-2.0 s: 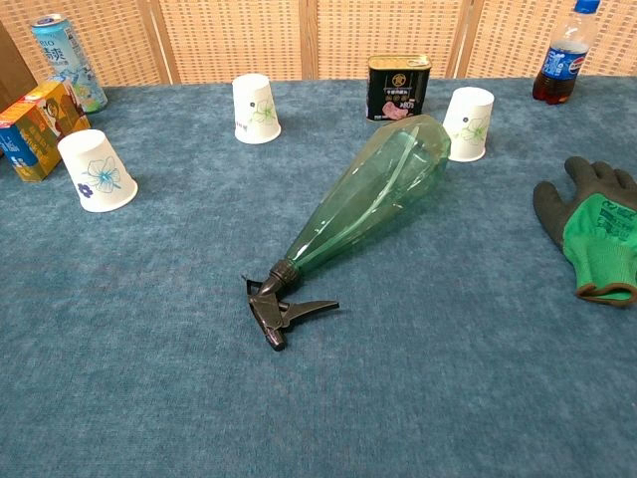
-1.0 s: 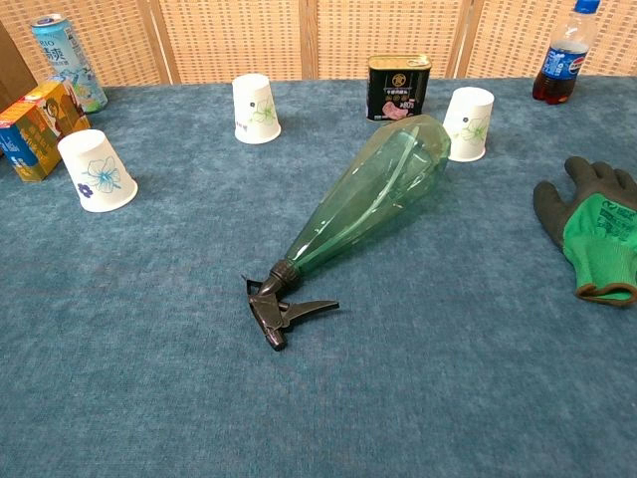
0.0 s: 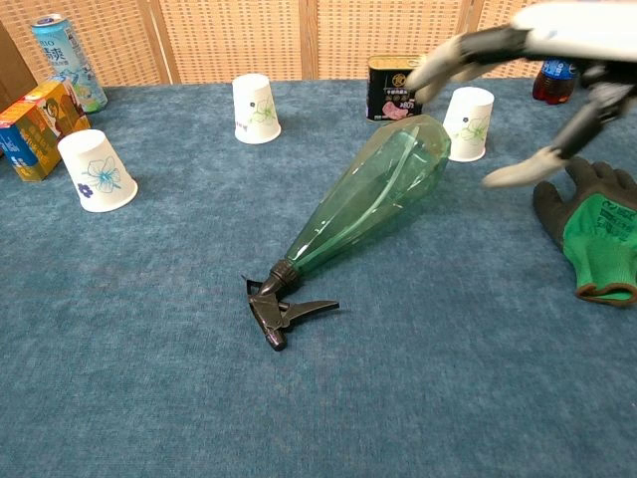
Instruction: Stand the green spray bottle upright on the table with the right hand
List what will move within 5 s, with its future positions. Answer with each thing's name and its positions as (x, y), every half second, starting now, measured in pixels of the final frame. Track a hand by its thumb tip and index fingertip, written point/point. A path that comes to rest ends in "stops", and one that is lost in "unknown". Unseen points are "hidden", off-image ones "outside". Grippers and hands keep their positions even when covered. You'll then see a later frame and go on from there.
green spray bottle: (356, 212) (356, 212) (356, 212) (359, 214) (366, 218) (371, 223) (378, 191) (438, 101) (467, 88) (470, 83) (482, 91)
white five-fingered robot hand: (486, 181)/(409, 87) (384, 233)/(305, 153) (357, 251)/(283, 188) (346, 269)/(284, 220) (344, 281)/(304, 246) (330, 277)/(303, 244) (310, 216)/(285, 176) (365, 38)/(362, 8) (432, 0)/(426, 0) (452, 0)/(451, 0) (474, 1)/(476, 0)

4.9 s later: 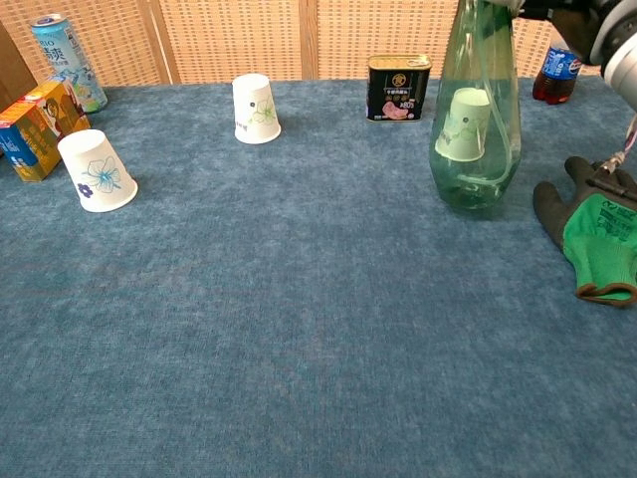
green spray bottle: (479, 89) (493, 99) (500, 104) (508, 107) (508, 108) (510, 109) (517, 113) stops
white five-fingered robot hand: (472, 0)/(473, 0) (484, 3)/(489, 0) (498, 11)/(505, 0) (517, 11)/(521, 0) (516, 14)/(520, 0) (515, 20)/(517, 0) (518, 23)/(512, 14) (519, 24)/(510, 12) (529, 26)/(515, 6) (576, 22)/(564, 5) outside

